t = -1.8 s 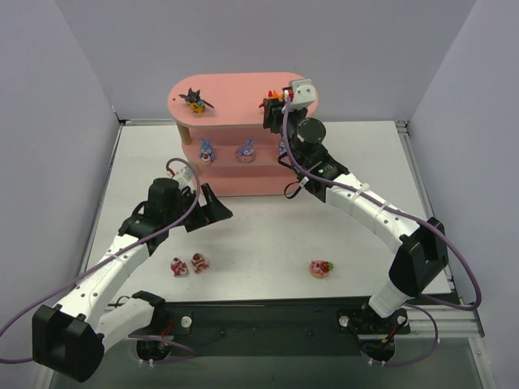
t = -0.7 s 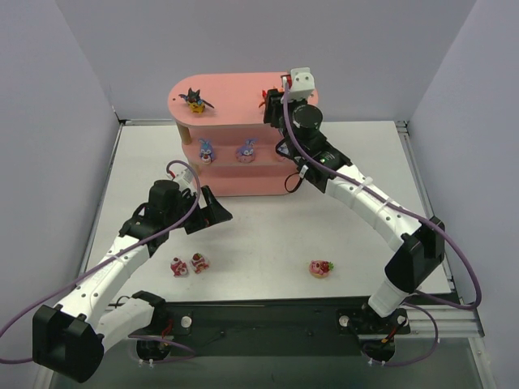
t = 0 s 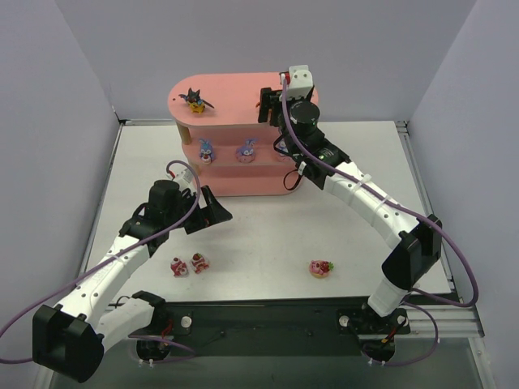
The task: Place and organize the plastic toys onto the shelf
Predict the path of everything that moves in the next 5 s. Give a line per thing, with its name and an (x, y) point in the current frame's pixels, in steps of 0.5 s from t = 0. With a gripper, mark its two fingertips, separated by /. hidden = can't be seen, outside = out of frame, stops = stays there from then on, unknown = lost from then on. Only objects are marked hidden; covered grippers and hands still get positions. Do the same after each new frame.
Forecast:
orange dragon toy: (270, 101) hidden hidden hidden (276, 110) (276, 134) (266, 171) (253, 187) (250, 187) (246, 185) (242, 181)
robot's left gripper: (211, 223)/(231, 215) (211, 223)/(231, 215) (211, 223)/(231, 215) (211, 223)/(231, 215) (211, 218)/(232, 210) (229, 201)/(243, 197) (244, 174)/(243, 176) (247, 175)/(245, 176) (248, 181)/(247, 183) (255, 192)/(250, 197) (254, 192)/(252, 195)
robot's right gripper: (261, 95)/(283, 92) (256, 97)/(278, 93) (259, 94)/(276, 91) (266, 91)/(267, 91) (268, 90)/(270, 90) (270, 113)/(272, 113) (248, 163)/(249, 163) (232, 177)/(234, 176) (229, 177)/(230, 176) (224, 175)/(225, 174) (224, 173)/(225, 172)

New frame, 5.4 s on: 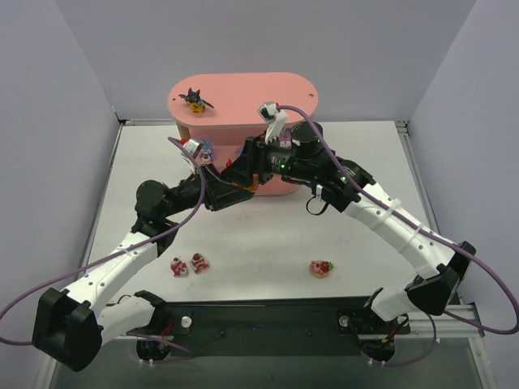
orange dragon toy: (242, 179) (234, 167) (224, 155) (221, 156) (235, 150) (255, 133) (276, 116) (283, 108) (287, 106) stops
robot's left gripper: (254, 190)/(252, 192) (249, 174)/(247, 177) (242, 163)/(238, 165) (241, 162)/(237, 164) (238, 169)/(236, 168) (228, 202)/(242, 195) (223, 208)/(239, 201) (223, 209)/(238, 202) (223, 211)/(238, 204) stops
robot's right gripper: (221, 173)/(231, 167) (236, 163)/(249, 158) (229, 156)/(239, 153) (226, 153)/(232, 151) (240, 137)/(250, 135) (268, 114)/(279, 112) (272, 104)/(284, 100) (277, 100)/(289, 97) (280, 99)/(292, 96) stops

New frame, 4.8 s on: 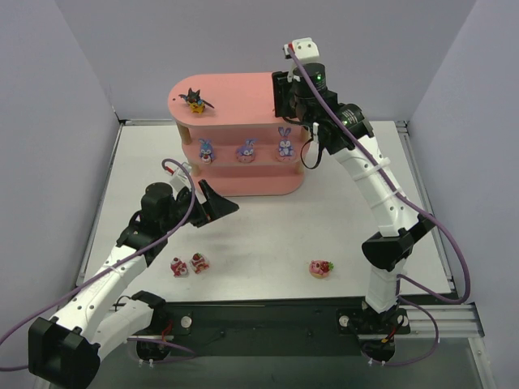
orange dragon toy: (287, 105) (285, 107) (283, 109) (282, 109) (282, 109) (280, 109) (279, 109) stops
robot's right gripper: (278, 96)/(293, 93) (282, 94)/(292, 92) (273, 95)/(286, 93) (270, 97)/(290, 93) (268, 97)/(291, 92) (265, 93)/(291, 88) (278, 96)/(302, 89) (271, 102)/(292, 94) (270, 106)/(290, 97) (272, 105)/(285, 99) (272, 102)/(283, 97)

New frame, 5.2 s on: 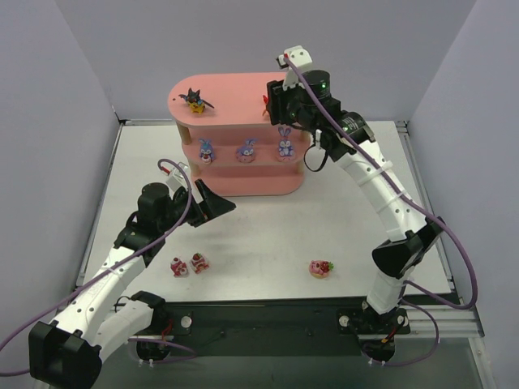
orange dragon toy: (276, 107) hidden hidden hidden hidden hidden (289, 102) (289, 103) (288, 117) (294, 250) (299, 302)
robot's left gripper: (220, 212)/(235, 204) (220, 212)/(235, 204) (220, 212)/(235, 205) (220, 212)/(235, 205) (220, 212)/(235, 205) (220, 212)/(235, 205) (220, 212)/(235, 205) (217, 213)/(233, 206) (216, 215)/(233, 208) (216, 220)/(233, 211) (216, 226)/(233, 216)
robot's right gripper: (268, 104)/(280, 99) (278, 101)/(292, 99) (279, 99)/(293, 98) (276, 95)/(297, 95) (275, 96)/(296, 95) (275, 95)/(298, 94) (279, 95)/(305, 94) (325, 149)/(351, 150) (322, 239)/(343, 244) (312, 251)/(331, 257) (311, 260)/(329, 265)

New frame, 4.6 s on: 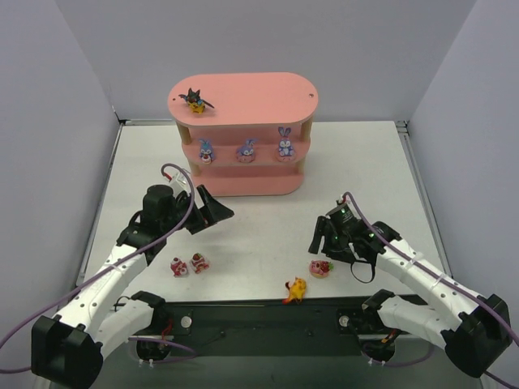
orange dragon toy: (296, 289) (299, 304) stops
pink bear strawberry tart toy: (320, 268) (320, 268) (316, 265) (305, 250) (290, 229) hidden hidden hidden hidden (287, 176) (287, 176)
robot's left gripper: (216, 221)/(233, 212) (216, 226)/(233, 217) (216, 227)/(233, 217) (215, 229)/(232, 219) (209, 231)/(227, 221) (205, 230)/(224, 220) (204, 230)/(223, 219) (204, 230)/(223, 219) (196, 235)/(217, 224) (180, 255)/(204, 244) (163, 233)/(188, 220)
robot's right gripper: (309, 251)/(328, 257) (313, 263)/(330, 268) (318, 268)/(322, 269) (308, 246)/(312, 247) (289, 211)/(292, 211) (291, 184)/(293, 185) (290, 176)/(292, 177) (286, 173)/(291, 177) (288, 177)/(293, 181) (276, 195)/(283, 199) (215, 241)/(232, 233)

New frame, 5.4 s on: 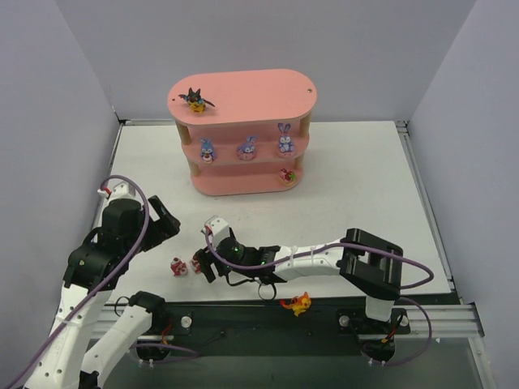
robot's left gripper: (152, 235)/(179, 222) (154, 240)/(180, 227) (153, 239)/(180, 227) (162, 249)/(188, 238) (166, 247)/(193, 236) stops
robot's right gripper: (199, 268)/(215, 255) (187, 263)/(195, 256) (201, 248)/(208, 243) (242, 190)/(249, 188) (244, 183)/(251, 181) (246, 177)/(253, 176) (244, 176)/(251, 175) (241, 176)/(252, 174) (241, 176)/(253, 174) (242, 170)/(255, 168) (220, 208)/(234, 201)

